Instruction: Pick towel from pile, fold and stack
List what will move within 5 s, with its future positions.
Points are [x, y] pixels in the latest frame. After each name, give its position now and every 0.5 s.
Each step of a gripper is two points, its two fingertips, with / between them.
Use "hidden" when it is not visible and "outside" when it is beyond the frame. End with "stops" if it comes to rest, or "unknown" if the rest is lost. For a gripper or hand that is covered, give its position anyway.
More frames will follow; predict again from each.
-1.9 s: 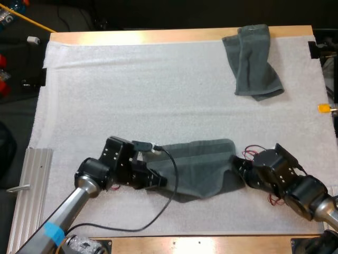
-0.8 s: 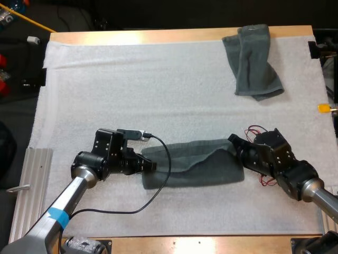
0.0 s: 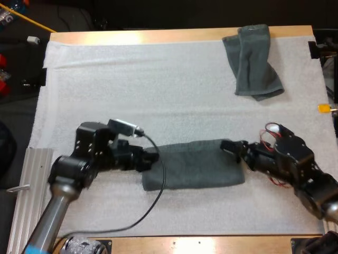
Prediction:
dark grey towel: [193, 165] [193, 165] [193, 165] [193, 165] [193, 165] [193, 165] [193, 165] [193, 165] [209, 164] [228, 164] [229, 166]
robot's left gripper: [146, 149]/[161, 151] [126, 177]/[143, 183] [118, 202]/[135, 207] [118, 206]/[135, 211] [118, 209]/[134, 214] [119, 204]/[135, 208] [122, 202]/[137, 206] [124, 203]/[138, 207] stops
robot's right gripper: [224, 145]/[239, 143] [245, 173]/[264, 169] [273, 179]/[299, 171] [256, 177]/[280, 168] [252, 154]/[271, 151] [247, 156]/[263, 154] [237, 155]/[252, 156] [222, 160]/[238, 160] [234, 165]/[236, 165] [283, 152]/[283, 152] [238, 164]/[238, 164]

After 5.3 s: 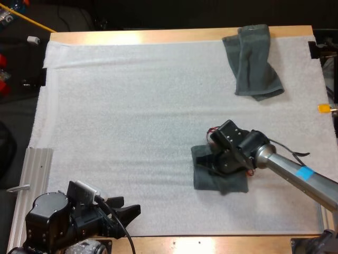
robot's left gripper: [124, 203]/[138, 208] [124, 203]/[138, 208] [125, 204]/[139, 208] [125, 204]/[139, 209] [126, 203]/[139, 208] [122, 190]/[140, 195] [142, 166]/[160, 164] [176, 163]/[195, 161] [189, 171]/[207, 165] [198, 174]/[215, 167] [219, 176]/[227, 173]
robot's right gripper: [213, 168]/[213, 168] [200, 165]/[208, 163] [185, 174]/[205, 168] [177, 188]/[197, 181] [203, 178]/[226, 167] [247, 192]/[271, 179] [266, 194]/[293, 182] [267, 194]/[293, 182] [267, 193]/[294, 182] [269, 190]/[296, 180] [269, 190]/[296, 180]

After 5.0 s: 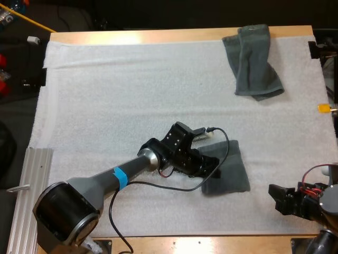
dark grey towel: [223, 168] [180, 156] [113, 153] [89, 154] [84, 155] stops
robot's left gripper: [219, 176]/[227, 173] [171, 157]/[172, 157] [93, 148]/[94, 148] [74, 149]/[75, 149] [61, 148]/[85, 149] [76, 155]/[99, 151] [82, 165]/[104, 159] [87, 138]/[109, 132] [84, 141]/[107, 138] [84, 153]/[108, 150] [84, 154]/[110, 153]
robot's right gripper: [269, 190]/[296, 180] [269, 190]/[296, 180] [268, 191]/[295, 181] [267, 192]/[295, 181] [265, 195]/[291, 184] [265, 195]/[291, 184] [265, 195]/[291, 184] [258, 185]/[283, 174] [251, 165]/[279, 151] [267, 136]/[296, 128] [308, 146]/outside

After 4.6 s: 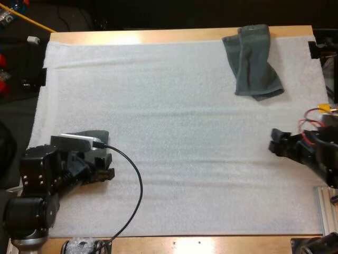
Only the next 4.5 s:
robot's left gripper: [86, 152]/[111, 151] [84, 154]/[110, 153] [64, 169]/[94, 170] [56, 206]/[87, 209] [57, 223]/[88, 226] [53, 198]/[85, 202] [71, 182]/[99, 186] [74, 182]/[101, 185] [71, 182]/[98, 184] [69, 182]/[97, 183]
robot's right gripper: [277, 134]/[307, 128] [313, 150]/outside [323, 162]/outside [334, 195]/outside [337, 214]/outside outside [319, 180]/outside [315, 181]/outside [315, 181]/outside [319, 180]/outside

